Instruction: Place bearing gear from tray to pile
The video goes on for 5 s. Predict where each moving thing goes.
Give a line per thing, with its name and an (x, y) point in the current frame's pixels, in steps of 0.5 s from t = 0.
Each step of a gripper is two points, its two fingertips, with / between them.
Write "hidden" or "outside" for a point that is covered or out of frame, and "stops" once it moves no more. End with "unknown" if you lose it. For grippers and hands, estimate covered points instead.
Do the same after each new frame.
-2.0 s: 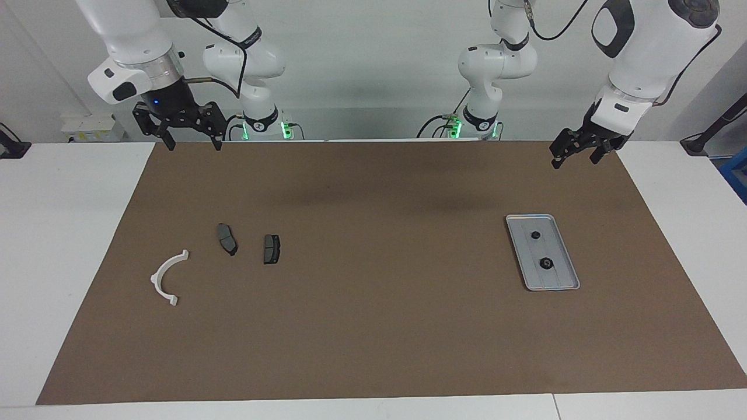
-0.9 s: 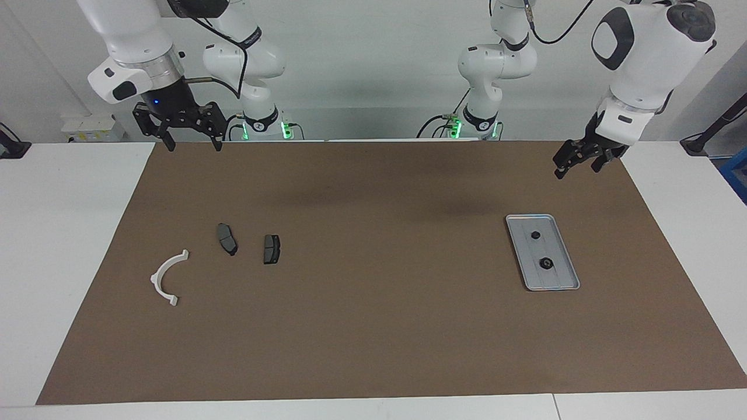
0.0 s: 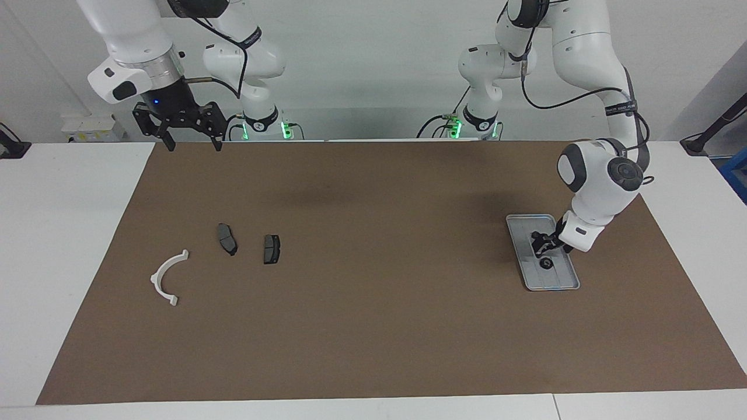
large black bearing gear: (546, 262) (546, 262) (540, 262) (504, 258) (423, 254) (410, 252) stops
robot's left gripper: (540, 255)/(567, 249) (540, 263)/(563, 258) (544, 264)/(555, 262) (494, 262)/(504, 257) (407, 260)/(416, 254) (408, 255)/(420, 248) (486, 223)/(513, 214) (536, 227)/(556, 224) (531, 238)/(545, 235) (528, 237)/(542, 234) (535, 234)/(542, 233)
robot's right gripper: (174, 148)/(217, 148) (173, 147)/(216, 147) (167, 146)/(210, 147) (166, 146)/(209, 147) (166, 146)/(209, 147) (168, 146)/(211, 146) (215, 155)/(255, 158) (308, 190)/(343, 197) (358, 215)/(391, 225) (391, 234)/(422, 245) (391, 244)/(421, 255)

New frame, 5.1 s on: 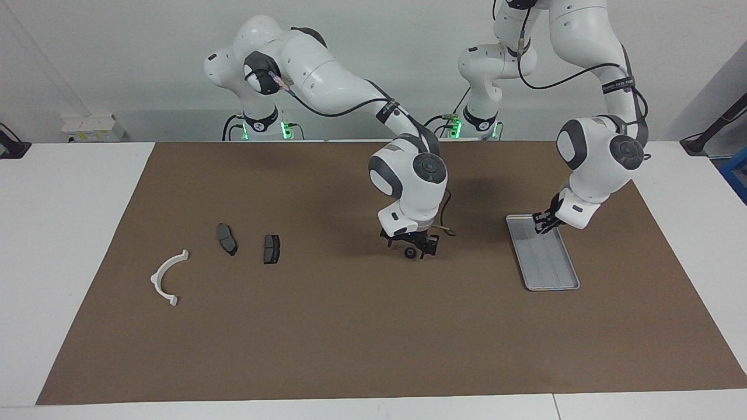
large black bearing gear: (410, 252) (410, 252) (410, 252) (395, 251) (325, 250) (219, 291) (222, 303) (228, 308) stops
small black bearing gear: (538, 231) (527, 218) (523, 217) (515, 217) (497, 221) (416, 247) (416, 257) stops
robot's left gripper: (539, 231)/(546, 230) (530, 218)/(538, 216) (525, 218)/(532, 215) (518, 218)/(525, 215) (469, 224)/(476, 221) (416, 252)/(422, 248) (416, 259)/(422, 256) (416, 261)/(423, 257) (433, 255)/(456, 239) (540, 199)/(568, 188) (553, 185)/(583, 177)
robot's right gripper: (391, 246)/(420, 257) (395, 247)/(422, 257) (405, 253)/(417, 257) (390, 253)/(401, 257) (248, 249)/(264, 248) (215, 294)/(229, 293) (215, 308)/(228, 306) (219, 310)/(236, 308) (233, 273)/(271, 269) (345, 221)/(379, 229) (392, 242)/(423, 252)

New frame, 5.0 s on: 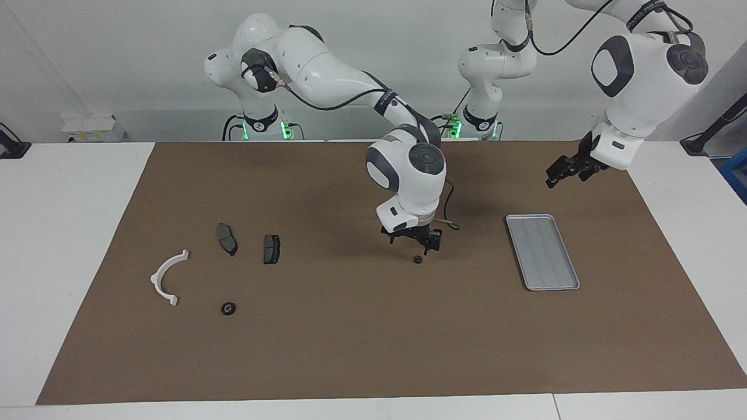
small black bearing gear: (418, 259) (418, 259) (418, 259) (416, 260) (397, 261) (328, 273) (266, 298) stops
robot's left gripper: (552, 185)/(582, 178) (555, 180)/(588, 174) (554, 171)/(588, 166) stops
robot's right gripper: (393, 243)/(424, 253) (399, 251)/(429, 260) (396, 256)/(425, 265) (407, 261)/(420, 265) (408, 262)/(416, 264) (314, 265)/(323, 266) (256, 304)/(265, 304) (259, 308)/(268, 308) (250, 305)/(276, 305) (240, 302)/(276, 302) (215, 289)/(253, 290)

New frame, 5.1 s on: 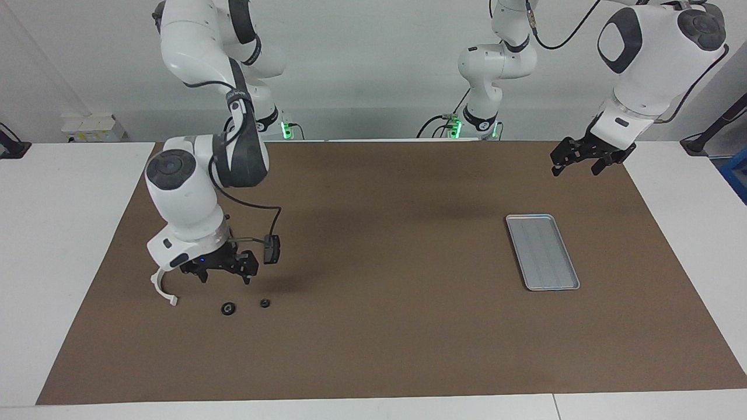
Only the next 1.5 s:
robot's right gripper: (207, 280)/(246, 281) (181, 184)/(222, 188) (183, 134)/(224, 137) (184, 136)/(225, 139)

